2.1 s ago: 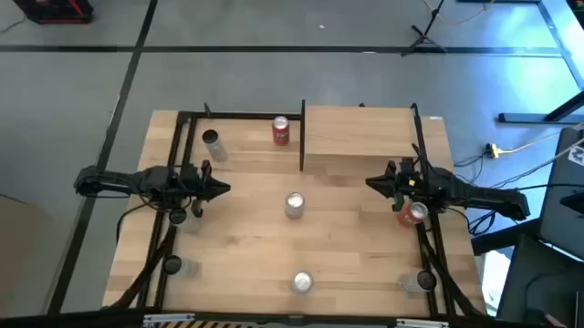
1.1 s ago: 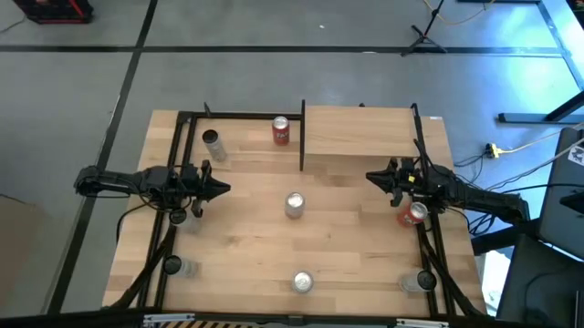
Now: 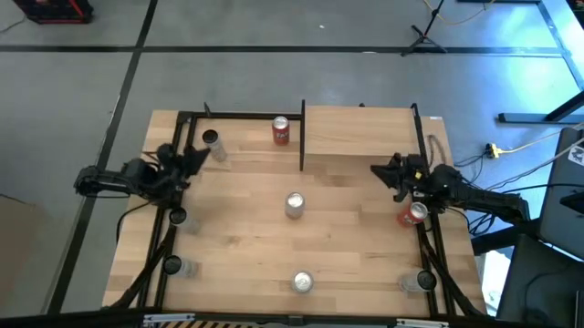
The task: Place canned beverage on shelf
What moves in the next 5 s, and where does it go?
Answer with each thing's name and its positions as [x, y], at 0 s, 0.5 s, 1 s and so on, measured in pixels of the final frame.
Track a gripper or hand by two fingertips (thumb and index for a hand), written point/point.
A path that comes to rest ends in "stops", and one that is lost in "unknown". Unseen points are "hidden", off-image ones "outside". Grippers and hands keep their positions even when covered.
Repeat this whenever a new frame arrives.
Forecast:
clear can with black lid: [214, 146] [214, 146] [214, 146] [214, 146] [214, 146] [214, 146] [214, 146] [214, 146] [220, 144] [249, 138] [277, 131]
robot's left gripper: [211, 148]/[211, 149] [203, 111]/[204, 112] [197, 91]/[207, 96] [204, 92]/[221, 100] [204, 125]/[220, 130] [203, 126]/[219, 132] [203, 133]/[219, 139] [205, 138]/[220, 144] [208, 138]/[219, 144] [217, 125]/[227, 133] [248, 111]/[256, 121]
robot's right gripper: [372, 166]/[372, 165] [386, 142]/[386, 141] [364, 132]/[365, 131] [358, 127]/[359, 126] [358, 128]/[358, 126] [357, 129]/[358, 127] [357, 129]/[358, 128] [357, 129]/[358, 128] [355, 133]/[356, 131] [354, 135]/[355, 134] [361, 125]/[361, 123]

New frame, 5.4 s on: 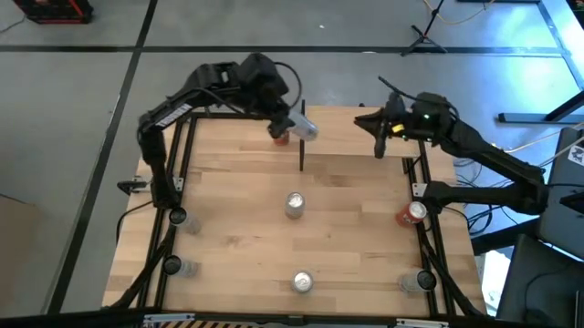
clear can with black lid: [300, 126] [321, 123] [320, 117] [323, 110] [320, 110] [327, 116] [324, 112] [318, 104] [314, 103] [314, 107] [316, 110]
human hand: outside outside outside outside outside outside outside [281, 324]/[278, 313] [285, 313]/[278, 306] [289, 315]/[280, 309] [287, 322]/[281, 308]
robot's left gripper: [288, 112]/[295, 124] [307, 109]/[313, 121] [316, 102]/[322, 115] [315, 95]/[322, 107] [317, 100]/[322, 112] [322, 100]/[328, 112] [325, 94]/[331, 106] [316, 83]/[323, 95] [315, 85]/[322, 96] [318, 90]/[324, 101] [318, 93]/[324, 104]
robot's right gripper: [353, 122]/[353, 121] [339, 129]/[340, 127] [335, 130]/[335, 128] [338, 132]/[339, 131] [349, 123]/[350, 122] [339, 128]/[339, 126] [333, 126]/[334, 125] [341, 121]/[342, 120] stops

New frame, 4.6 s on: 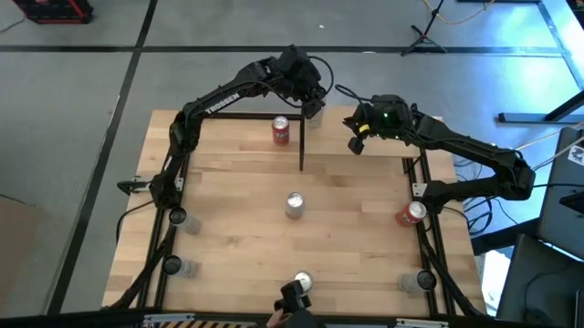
robot's left gripper: [317, 92]/[323, 103] [318, 94]/[325, 105] [318, 91]/[326, 107] [309, 77]/[318, 96] [269, 116]/[277, 136] [239, 139]/[247, 159] [205, 162]/[212, 181] [185, 195]/[189, 212] [178, 199]/[179, 218] [178, 200]/[178, 220] [178, 208]/[177, 228]
robot's right gripper: [344, 122]/[345, 120] [344, 122]/[345, 121] [344, 122]/[345, 120] [344, 122]/[345, 121] [345, 124]/[345, 123] [344, 127]/[345, 126] [339, 141]/[340, 139] [337, 150]/[338, 149] stops

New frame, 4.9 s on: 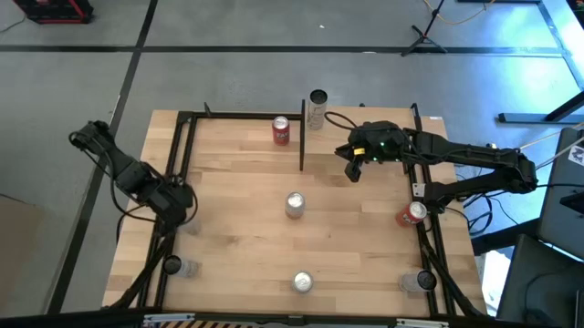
clear can with black lid: [185, 221] [204, 217] [222, 212] [246, 206] [291, 190] [313, 186] [319, 190] [324, 190] [328, 190] [325, 195] [325, 196]
robot's left gripper: [179, 206]/[178, 226] [180, 210]/[179, 230] [186, 215]/[187, 228] [243, 191]/[244, 206] [286, 173]/[288, 187] [304, 174]/[304, 189] [310, 178]/[309, 192] [326, 176]/[325, 191] [324, 181]/[323, 194] [321, 189]/[320, 202] [323, 187]/[322, 205]
robot's right gripper: [335, 152]/[336, 150] [335, 152]/[336, 151] [341, 156]/[342, 155] [355, 157]/[356, 155] [357, 165]/[357, 163] [365, 173]/[365, 172] [345, 186]/[345, 185] [336, 196]/[336, 194] [345, 189]/[345, 188] stops

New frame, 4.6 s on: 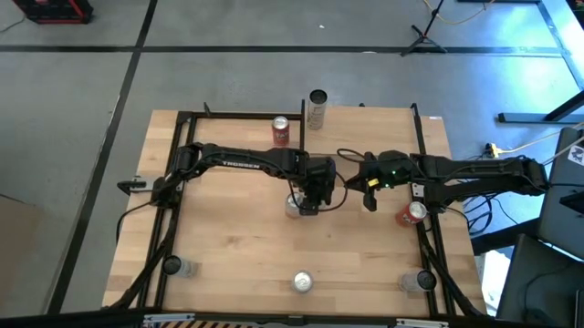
clear can with black lid: [325, 196] [325, 196] [325, 197] [325, 198] [325, 198] [325, 198] [325, 198] [325, 195] [324, 185] [320, 165] [317, 145]
robot's left gripper: [321, 189]/[320, 202] [323, 185]/[322, 204] [320, 186]/[321, 206] [316, 179]/[320, 199] [311, 179]/[313, 199] [291, 175]/[294, 197] [265, 173]/[268, 194] [263, 169]/[264, 191] [255, 160]/[257, 183] [252, 157]/[254, 180] [252, 156]/[254, 179]
robot's right gripper: [344, 186]/[345, 185] [344, 188]/[344, 183] [337, 186]/[339, 176] [331, 191]/[332, 182] [339, 192]/[339, 182] [330, 197]/[330, 178] [325, 200]/[325, 181] [322, 203]/[322, 186] [320, 185]/[321, 172] [321, 141]/[326, 129] [313, 135]/[318, 124]

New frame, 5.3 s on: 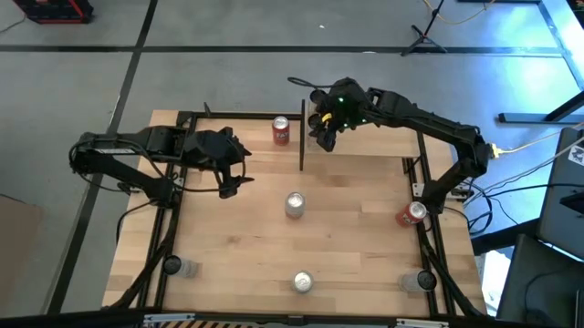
silver soda can: [295, 205] [295, 205] [295, 205] [295, 205] [295, 205] [295, 205] [295, 205] [295, 205] [294, 200] [299, 186] [326, 158]
robot's left gripper: [252, 156]/[254, 179] [252, 156]/[254, 179] [252, 156]/[254, 179] [261, 160]/[263, 182] [269, 176]/[272, 196] [276, 189]/[278, 209] [279, 196]/[281, 215] [284, 192]/[287, 210] [281, 188]/[283, 207] [266, 169]/[269, 190] [266, 169]/[268, 190]
robot's right gripper: [312, 131]/[317, 120] [311, 132]/[318, 117] [314, 125]/[322, 108] [338, 145]/[342, 125] [333, 181]/[337, 162] [314, 200]/[316, 182] [299, 212]/[300, 194] [291, 212]/[292, 195] [291, 208]/[292, 194] [294, 193]/[294, 177] [326, 164]/[328, 147]

